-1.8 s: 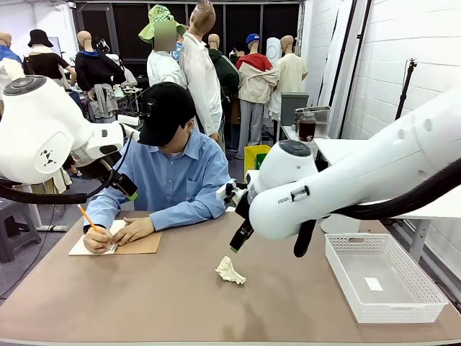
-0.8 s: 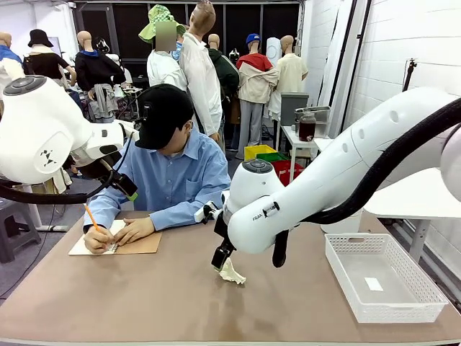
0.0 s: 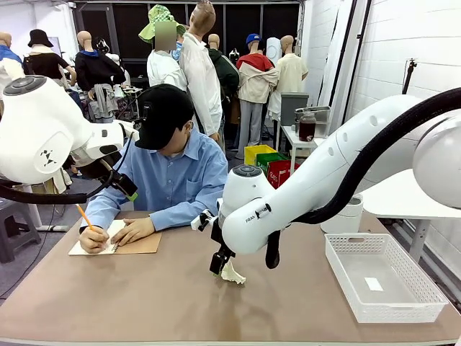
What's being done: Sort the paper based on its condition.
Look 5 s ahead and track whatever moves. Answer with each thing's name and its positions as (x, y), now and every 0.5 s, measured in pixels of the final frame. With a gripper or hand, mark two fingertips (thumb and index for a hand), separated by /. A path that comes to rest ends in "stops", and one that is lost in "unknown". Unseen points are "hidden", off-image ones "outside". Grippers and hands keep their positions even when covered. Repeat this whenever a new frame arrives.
crumpled cream paper: (230, 272) (230, 272) (230, 272) (234, 270) (238, 269) (244, 267) (270, 230) (291, 213) (298, 209) (309, 199) (324, 188)
robot's right gripper: (232, 256)/(217, 274) (231, 258)/(216, 276) (232, 257)/(217, 275) (229, 262)/(218, 275) (228, 266)/(223, 272) (230, 267)/(229, 268) (252, 233)/(250, 235) (283, 210)/(283, 212) (284, 209)/(283, 211) (291, 200)/(290, 202) (313, 188)/(312, 189)

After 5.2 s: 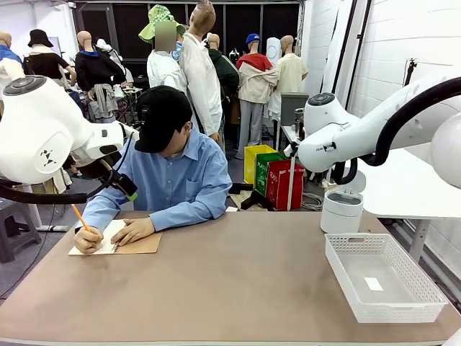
crumpled cream paper: (331, 185) (335, 181) (337, 182) (341, 188) (346, 190) (349, 192) (350, 192) (349, 196) (346, 201) hidden hidden
orange pencil: (86, 226) (84, 226) (85, 226) (84, 226) (84, 226) (84, 226) (81, 227) (78, 227) stops
hand on the left: (102, 237)/(98, 242) (100, 238)/(97, 243) (100, 238)/(96, 243) (100, 238)/(97, 243) (100, 238)/(96, 243) (99, 239)/(94, 244) (97, 239)/(93, 244) (95, 239)/(91, 244) (94, 241)/(91, 246) stops
robot's right gripper: (321, 184)/(320, 185) (327, 181)/(326, 182) (326, 181)/(325, 182) (329, 187)/(328, 188) (335, 189)/(334, 190) (340, 193)/(339, 194) (342, 191)/(340, 193) (345, 186)/(337, 197) (347, 178)/(334, 194) stops

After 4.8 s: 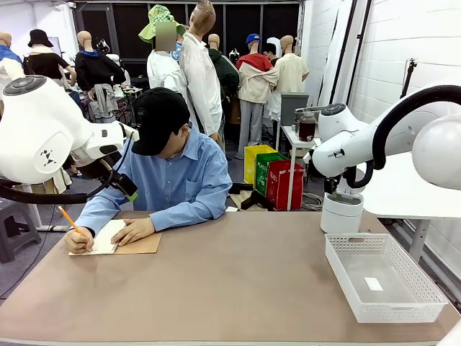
robot's right gripper: (346, 179)/(334, 195) (346, 179)/(334, 195) (335, 175)/(321, 189) (315, 173)/(302, 186) (301, 179)/(290, 193) (297, 181)/(289, 197) (293, 175)/(289, 190) (291, 169)/(288, 184) stops

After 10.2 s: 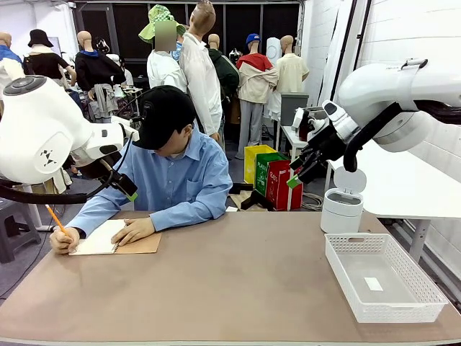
orange pencil: (62, 228) (62, 228) (62, 228) (62, 228) (90, 223) (127, 226) (158, 234) (164, 237) stops
cream notebook page: (100, 237) (100, 237) (100, 237) (100, 237) (100, 237) (100, 237) (100, 237) (100, 236) (101, 236) (102, 234) (108, 228)
hand on the left: (77, 242)/(72, 246) (76, 242)/(71, 246) (76, 242)/(71, 246) (75, 242)/(70, 245) (90, 233)/(82, 237) (103, 232)/(94, 238) (107, 241)/(100, 250) (109, 241)/(103, 251) (111, 238)/(105, 250) (115, 235)/(107, 248) (122, 230)/(114, 241)
hand on the right: (124, 219)/(112, 241) (124, 219)/(112, 241) (124, 219)/(112, 241) (124, 219)/(112, 241) (126, 216)/(118, 235) (139, 219)/(135, 232) (159, 228)/(157, 236) (152, 232)/(147, 242) (138, 234)/(129, 247) (127, 236)/(115, 252) (127, 236)/(115, 252)

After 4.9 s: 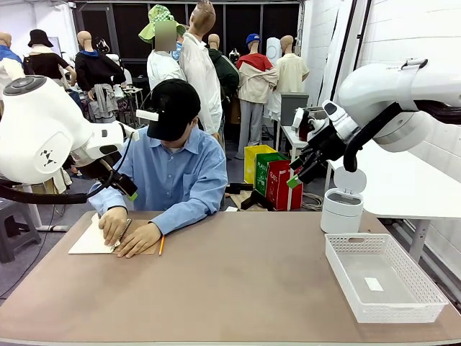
cream notebook page: (107, 230) (113, 219) (117, 212) (118, 211) (119, 209) (138, 186) (126, 199) (124, 203) (125, 205) (135, 204) hidden
hand on the left: (120, 232)/(112, 244) (131, 220)/(122, 228) (137, 213)/(128, 219) (136, 214)/(127, 221) (135, 215)/(126, 223) (145, 177)/(143, 185) (124, 197)/(122, 204) (118, 197)/(122, 204) (120, 199)/(120, 206) (126, 199)/(129, 207) (130, 200)/(136, 209)
hand on the right: (127, 236)/(115, 252) (127, 236)/(115, 252) (127, 236)/(115, 252) (127, 236)/(115, 252) (127, 236)/(115, 252) (128, 236)/(116, 252) (129, 233)/(118, 248) (128, 225)/(119, 232) (130, 206)/(117, 212) (138, 202)/(128, 208) (137, 196)/(131, 205)

